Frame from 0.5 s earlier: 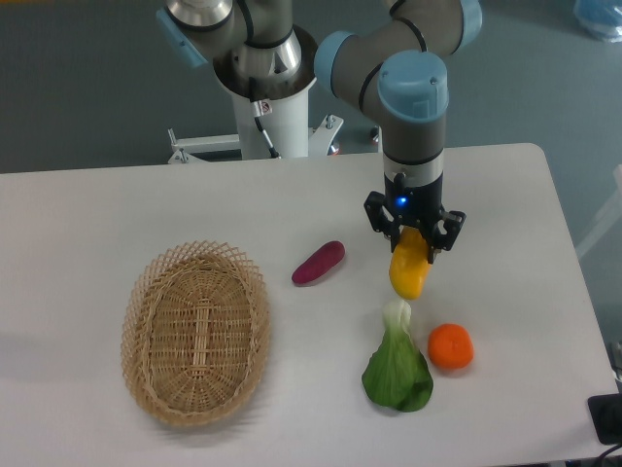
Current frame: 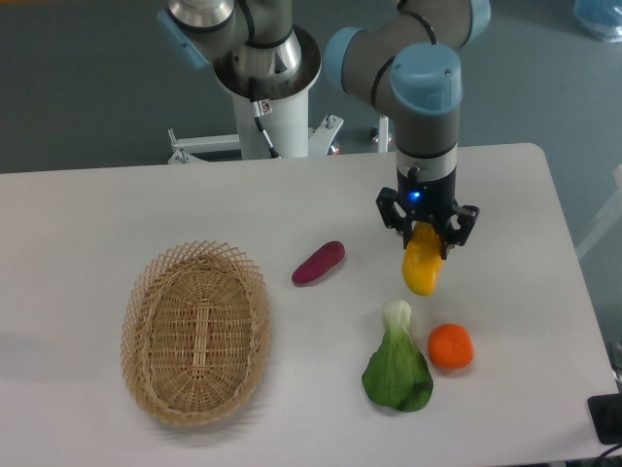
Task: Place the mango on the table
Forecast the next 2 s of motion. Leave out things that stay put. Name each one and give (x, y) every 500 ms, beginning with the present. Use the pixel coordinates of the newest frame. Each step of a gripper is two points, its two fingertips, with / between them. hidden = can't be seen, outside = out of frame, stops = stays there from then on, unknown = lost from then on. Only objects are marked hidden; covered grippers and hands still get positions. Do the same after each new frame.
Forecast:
yellow mango: (423, 258) (470, 240) (489, 245) (484, 260) (476, 271)
gripper: (439, 254)/(413, 247) (495, 224)/(470, 217) (511, 247)/(486, 240) (489, 256)/(465, 248) (510, 255)/(460, 239)

